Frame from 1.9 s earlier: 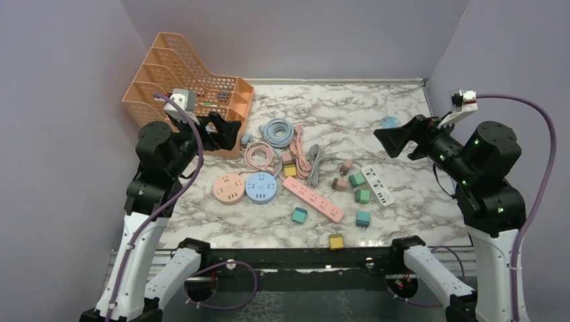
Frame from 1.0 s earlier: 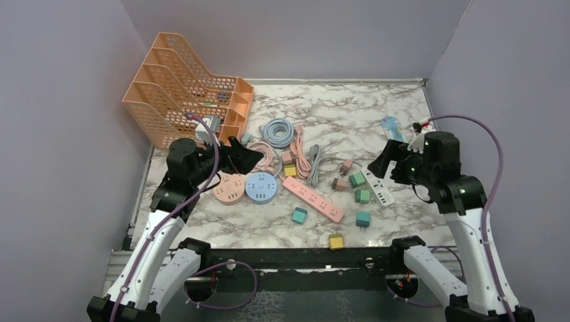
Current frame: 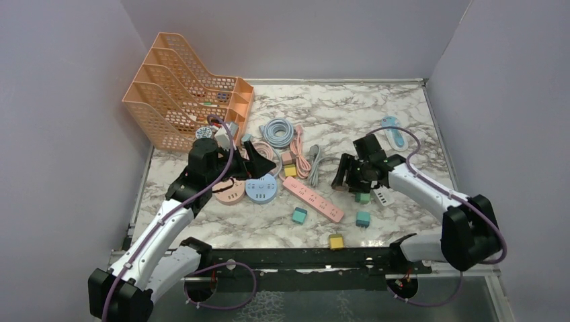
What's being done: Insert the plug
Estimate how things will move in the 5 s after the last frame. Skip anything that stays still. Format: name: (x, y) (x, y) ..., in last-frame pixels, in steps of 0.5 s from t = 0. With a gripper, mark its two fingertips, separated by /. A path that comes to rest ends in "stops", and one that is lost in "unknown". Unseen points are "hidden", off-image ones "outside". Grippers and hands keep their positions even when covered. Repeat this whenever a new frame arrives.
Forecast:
pink plug adapter: (339, 184) (340, 184) hidden (322, 159) (326, 159) (326, 161) (321, 159) (327, 159) stops
robot's left gripper: (259, 164)/(275, 164) (259, 166)/(275, 165) (271, 173)/(286, 170) (301, 177)/(312, 160) (319, 168)/(325, 152) (322, 161)/(323, 156) (317, 165)/(321, 163) (329, 163)/(331, 164) (330, 162)/(332, 162) (304, 163)/(318, 162) (259, 146)/(284, 148)
robot's right gripper: (333, 184)/(350, 190) (335, 182)/(348, 186) (332, 170)/(342, 172) (323, 161)/(330, 159) (319, 164)/(324, 160) (318, 168)/(326, 162) (330, 161)/(337, 163) (329, 159)/(332, 162) (330, 158)/(329, 158) (328, 156)/(330, 155) (322, 161)/(327, 158)

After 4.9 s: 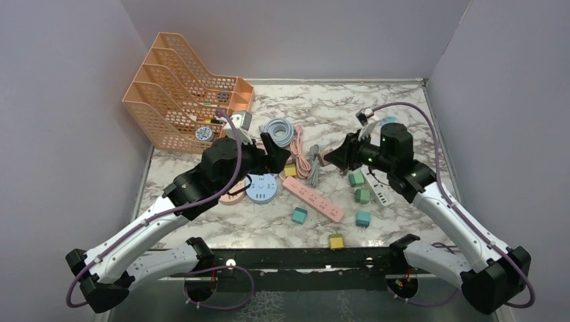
robot's left gripper: (266, 151)/(289, 152) (245, 135)/(274, 137) (238, 136)/(267, 136) (238, 137)/(267, 138) (238, 133)/(268, 133) stops
robot's right gripper: (325, 156)/(330, 154) (303, 180)/(308, 175) (300, 188)/(305, 183) (302, 189)/(306, 183) (298, 189)/(302, 184) (297, 190)/(301, 185) (298, 196)/(308, 189) (295, 192)/(306, 184) (301, 195)/(306, 191) (302, 198)/(307, 194) (294, 180)/(312, 172)

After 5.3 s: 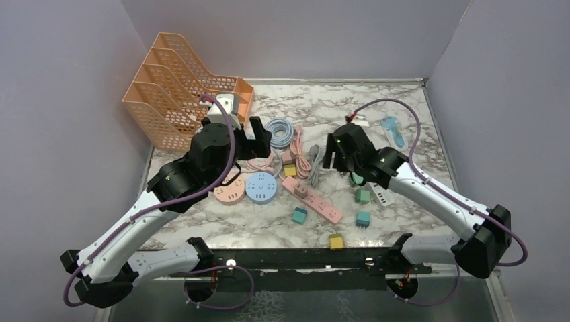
pink plug adapter: (346, 166) (346, 166) (345, 166) (339, 147) (330, 132) (323, 125) (319, 118) (321, 121) (321, 130) (325, 147) (328, 160)
robot's left gripper: (240, 132)/(270, 133) (258, 150)/(285, 151) (266, 153)/(292, 153) (274, 154)/(299, 154) (299, 135)/(320, 135) (304, 123)/(322, 124) (315, 123)/(321, 124) (317, 124)/(320, 126) (315, 130)/(319, 133) (324, 146)/(326, 153) (325, 159)/(326, 166)
robot's right gripper: (325, 159)/(345, 161) (341, 165)/(359, 170) (341, 166)/(350, 169) (336, 152)/(343, 154) (326, 137)/(331, 136) (319, 130)/(322, 127) (320, 126)/(319, 122) (320, 130)/(319, 126) (328, 143)/(329, 129) (331, 152)/(332, 132) (331, 166)/(330, 154)

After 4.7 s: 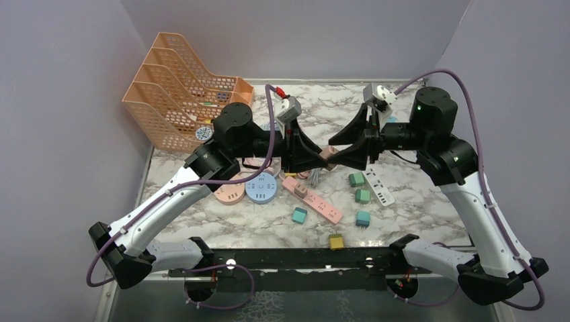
pink plug adapter: (329, 157) (327, 162) (326, 161) (340, 163) (351, 165) hidden hidden hidden hidden hidden (374, 168)
robot's left gripper: (326, 155)/(328, 161) (324, 161)/(325, 168) (324, 161)/(325, 168) (292, 148)/(309, 164) (276, 162)/(297, 169) (275, 159)/(296, 167) (275, 159)/(296, 166) stops
robot's right gripper: (328, 159)/(328, 143) (329, 166)/(327, 156) (326, 166)/(325, 159) (334, 165)/(337, 159) (361, 162)/(366, 158) (372, 167)/(377, 164) (372, 167)/(377, 164) (371, 169)/(376, 166) (370, 169)/(375, 166) (370, 170)/(379, 165) (375, 171)/(380, 168)

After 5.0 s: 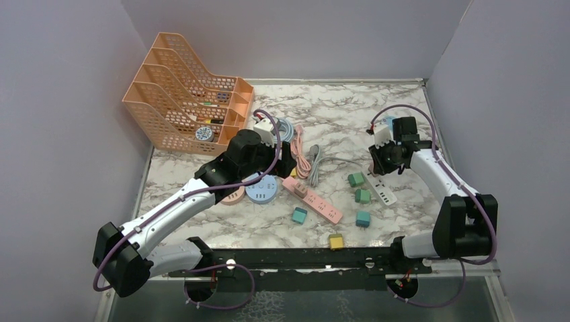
pink plug adapter: (374, 168) (371, 161) (366, 154) (368, 153) hidden hidden hidden hidden hidden hidden hidden
green plug adapter: (356, 180) (356, 180) (356, 180) (356, 180) (356, 180) (356, 180) hidden (322, 162) hidden hidden (313, 150)
white power strip: (379, 185) (376, 177) (371, 169) (372, 167) (373, 167) (373, 167) (373, 167) hidden hidden hidden (373, 167)
robot's left gripper: (275, 154)/(296, 162) (275, 152)/(296, 160) (275, 151)/(296, 159) (273, 148)/(295, 156) (273, 149)/(294, 156) (272, 150)/(295, 157) (272, 150)/(295, 157) (286, 163)/(306, 163) (308, 162)/(320, 159) (313, 161)/(318, 160) (306, 149)/(310, 150)
robot's right gripper: (375, 171)/(380, 168) (372, 164)/(377, 162) (366, 153)/(370, 151) (364, 137)/(386, 133) (355, 175)/(376, 178) (349, 185)/(364, 187) (350, 179)/(361, 179) (326, 168)/(336, 166) (315, 169)/(323, 166) (309, 169)/(323, 163) (319, 155)/(329, 150)

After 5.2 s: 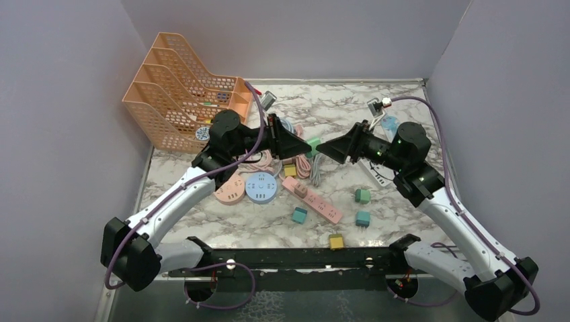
green plug adapter: (313, 146) (313, 150) (313, 150) (309, 154) (319, 172) (320, 188) (316, 195) (313, 194) hidden hidden hidden
robot's left gripper: (309, 144)/(311, 146) (309, 145)/(310, 149) (309, 147)/(310, 150) (285, 138)/(300, 143) (242, 149)/(264, 148) (237, 148)/(260, 146) (237, 148)/(260, 146) (236, 148)/(259, 146) (233, 142)/(257, 141) (230, 135)/(254, 133) (227, 132)/(252, 130)
robot's right gripper: (317, 147)/(325, 143) (313, 151)/(314, 147) (311, 154)/(310, 152) (310, 158)/(312, 155) (322, 181)/(326, 178) (321, 195)/(325, 191) (315, 198)/(319, 195) (314, 197)/(318, 193) (310, 199)/(314, 195) stops

